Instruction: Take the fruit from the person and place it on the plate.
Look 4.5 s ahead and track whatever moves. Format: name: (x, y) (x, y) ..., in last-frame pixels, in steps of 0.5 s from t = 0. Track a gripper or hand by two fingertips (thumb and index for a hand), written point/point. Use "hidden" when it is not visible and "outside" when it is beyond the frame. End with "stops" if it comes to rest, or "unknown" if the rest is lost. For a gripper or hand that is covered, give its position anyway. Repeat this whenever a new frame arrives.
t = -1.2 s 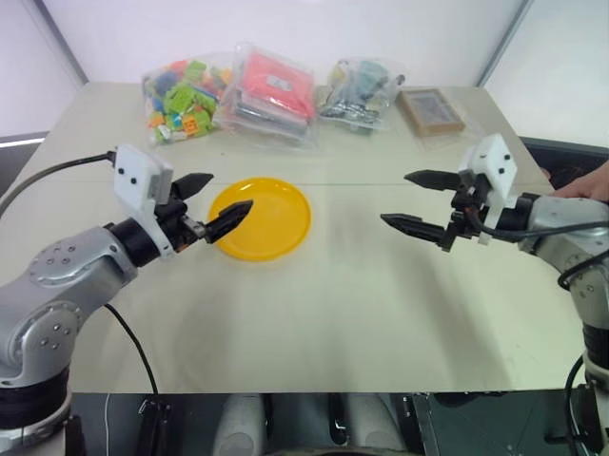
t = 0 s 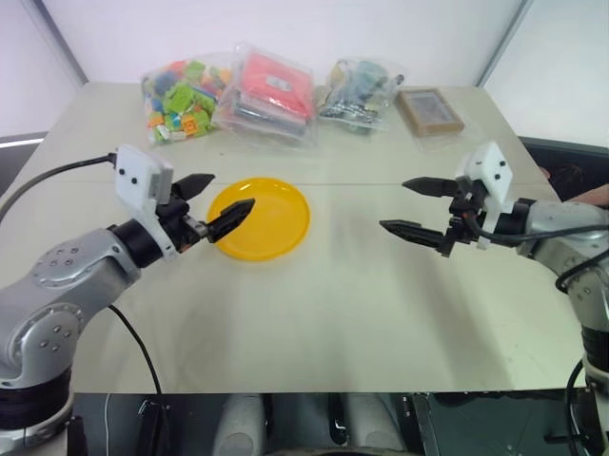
yellow pear: hidden (447, 90) (406, 48) (399, 35) (403, 33) (407, 30) (388, 51) (332, 134) (272, 193) (256, 209)
left gripper: (215, 176)/(255, 199) (218, 175)/(257, 199) (219, 172)/(259, 197) (224, 163)/(265, 189) (230, 153)/(271, 180) (235, 143)/(278, 171) (229, 148)/(273, 175) (198, 172)/(243, 194) (159, 199)/(207, 215) (166, 190)/(213, 208)
right gripper: (402, 184)/(379, 222) (402, 185)/(380, 223) (402, 144)/(373, 172) (402, 107)/(370, 128) (401, 73)/(368, 90) (400, 40)/(366, 52) (389, 57)/(361, 74) (336, 132)/(314, 156) (278, 189)/(262, 214) (294, 186)/(274, 212)
human hand: (580, 207)/(558, 205) (482, 106)/(453, 94) (406, 38)/(378, 35) (396, 25)/(369, 26) (399, 23)/(372, 25) (402, 20)/(376, 24) (442, 68)/(414, 65) (521, 166)/(494, 161) (546, 189)/(521, 195) (551, 190)/(525, 198)

